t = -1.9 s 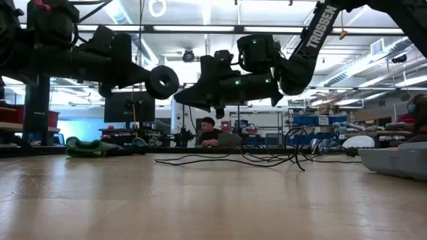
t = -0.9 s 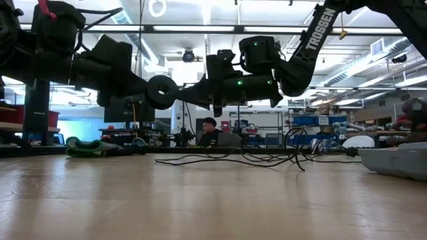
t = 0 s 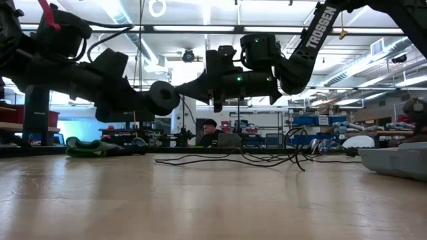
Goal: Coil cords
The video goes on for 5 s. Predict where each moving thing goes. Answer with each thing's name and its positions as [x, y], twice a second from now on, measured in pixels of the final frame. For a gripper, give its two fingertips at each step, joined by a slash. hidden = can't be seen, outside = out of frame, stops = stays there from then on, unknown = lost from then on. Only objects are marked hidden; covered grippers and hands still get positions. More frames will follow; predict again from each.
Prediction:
black spool: [163, 98] [162, 99] [162, 94] [161, 88] [161, 85] [163, 84] [164, 84] [166, 87] [172, 91] [176, 89] [179, 85]
robot's left gripper: [153, 104]/[153, 104] [153, 100]/[153, 100] [152, 96]/[152, 96] [151, 91]/[151, 91] [150, 85]/[150, 85] [153, 85]/[153, 85] [154, 86]/[154, 86] [154, 87]/[154, 87] [156, 99]/[156, 99] [170, 86]/[170, 86] [173, 80]/[173, 80]
robot's right gripper: [176, 90]/[176, 90] [176, 95]/[176, 95] [180, 94]/[181, 95] [226, 100]/[226, 100] [270, 119]/[271, 119] [270, 118]/[270, 119] [269, 114]/[269, 115] [260, 97]/[260, 98] [231, 120]/[232, 121] [212, 117]/[213, 118] [211, 115]/[212, 115]

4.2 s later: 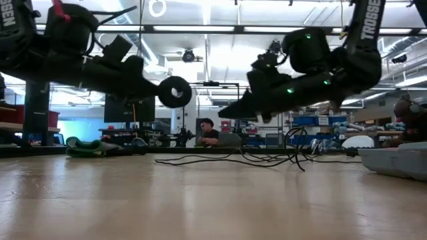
black spool: [174, 92] [177, 87] [181, 83] [184, 78] [190, 76] [195, 84] [199, 107] [203, 104] [175, 92] [167, 94] [170, 93]
robot's left gripper: [165, 92]/[165, 92] [170, 84]/[170, 84] [174, 79]/[174, 79] [174, 79]/[174, 79] [175, 71]/[175, 71] [194, 82]/[194, 82] [190, 107]/[190, 107] [192, 102]/[192, 102] [163, 94]/[163, 94] [156, 96]/[156, 96] [160, 94]/[160, 94]
robot's right gripper: [217, 114]/[217, 114] [211, 117]/[213, 118] [212, 114]/[213, 115] [204, 110]/[204, 110] [202, 121]/[202, 121] [186, 104]/[186, 104] [195, 94]/[195, 94] [222, 115]/[223, 115] [221, 124]/[221, 124] [234, 113]/[234, 114] [218, 131]/[218, 131]

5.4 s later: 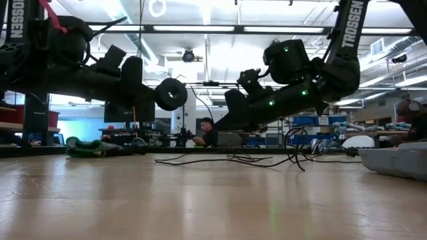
black spool: [171, 94] [173, 93] [173, 93] [177, 95] [181, 96] [186, 102] [188, 105] [191, 106] stops
thin black cord: [243, 158] [243, 158] [243, 158] [242, 158] [241, 158] [236, 158] [230, 158] [228, 158] stops
robot's left gripper: [160, 96]/[160, 96] [163, 95]/[163, 95] [163, 95]/[163, 95] [169, 91]/[169, 91] [169, 93]/[169, 93] [176, 102]/[176, 102] [176, 108]/[176, 108] [181, 107]/[181, 107] [182, 108]/[182, 108] [185, 96]/[185, 96] [183, 86]/[183, 86]
robot's right gripper: [212, 129]/[215, 129] [212, 123]/[214, 123] [213, 122]/[216, 122] [213, 122]/[215, 122] [212, 116]/[212, 116] [182, 103]/[182, 103] [183, 88]/[183, 88] [193, 86]/[193, 86] [194, 74]/[194, 74] [223, 99]/[223, 99] [205, 128]/[205, 128]

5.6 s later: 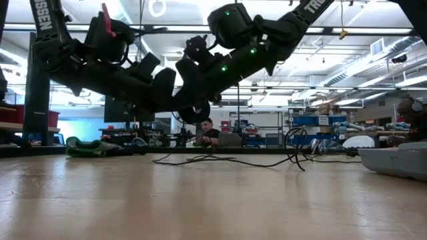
black spool: [193, 107] [191, 101] [188, 96] [187, 87] [186, 85] [184, 78] [183, 79] [183, 79] [183, 77] [185, 74] [186, 72]
robot's left gripper: [183, 108]/[183, 108] [181, 122]/[181, 122] [179, 96]/[179, 96] [176, 89]/[176, 89] [175, 86]/[175, 86] [174, 80]/[174, 80] [173, 81]/[173, 81] [173, 81]/[173, 81] [173, 79]/[173, 79] [176, 75]/[176, 75] [176, 75]/[176, 75]
robot's right gripper: [169, 107]/[169, 107] [203, 105]/[203, 105] [208, 119]/[208, 119] [211, 118]/[213, 119] [246, 105]/[246, 106] [217, 123]/[219, 123] [212, 125]/[214, 125] [210, 119]/[212, 119] [213, 126]/[214, 125] [213, 126]/[214, 126] [215, 129]/[215, 129]

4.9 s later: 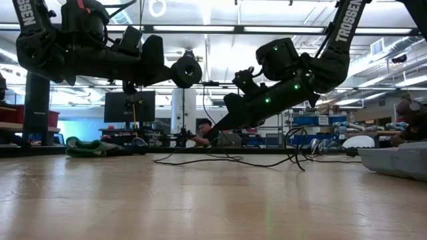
black spool: [186, 72] [185, 78] [182, 97] [179, 96] [179, 94] [180, 91] [181, 87] [181, 84] [181, 83] [184, 78] [187, 99]
thin black cord: [229, 159] [223, 159] [214, 159] stops
robot's left gripper: [176, 75]/[176, 75] [175, 80]/[175, 80] [171, 100]/[171, 100] [168, 96]/[168, 96] [169, 93]/[169, 93] [169, 90]/[169, 90] [171, 90]/[171, 90] [172, 86]/[172, 86] [172, 85]/[172, 85] [174, 79]/[174, 79] [179, 99]/[179, 99]
robot's right gripper: [215, 129]/[215, 129] [176, 138]/[176, 138] [156, 122]/[156, 122] [162, 136]/[162, 136] [180, 130]/[180, 130] [204, 144]/[205, 145] [228, 114]/[228, 116] [195, 111]/[197, 112] [191, 114]/[192, 114] [192, 127]/[192, 127] [173, 104]/[173, 104]

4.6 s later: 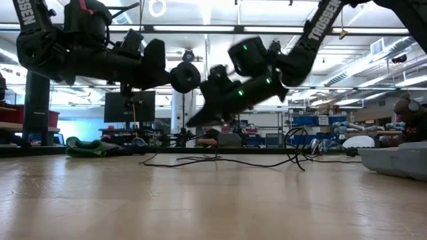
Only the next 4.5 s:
black spool: [185, 77] [187, 104] [191, 108] [188, 101] [185, 95] [173, 91] [173, 89] [180, 87] [189, 86] [190, 88]
robot's left gripper: [175, 80]/[175, 80] [178, 102]/[178, 102] [180, 107]/[180, 107] [181, 108]/[181, 108] [177, 89]/[177, 89] [164, 85]/[164, 85] [164, 84]/[164, 84] [169, 79]/[169, 79] [181, 78]/[181, 78] [180, 87]/[180, 87]
robot's right gripper: [183, 122]/[183, 122] [177, 101]/[177, 101] [194, 92]/[194, 92] [204, 98]/[204, 98] [210, 116]/[211, 116] [223, 114]/[224, 115] [204, 86]/[205, 87] [199, 78]/[200, 79] [201, 85]/[202, 87] [202, 85]/[202, 85]

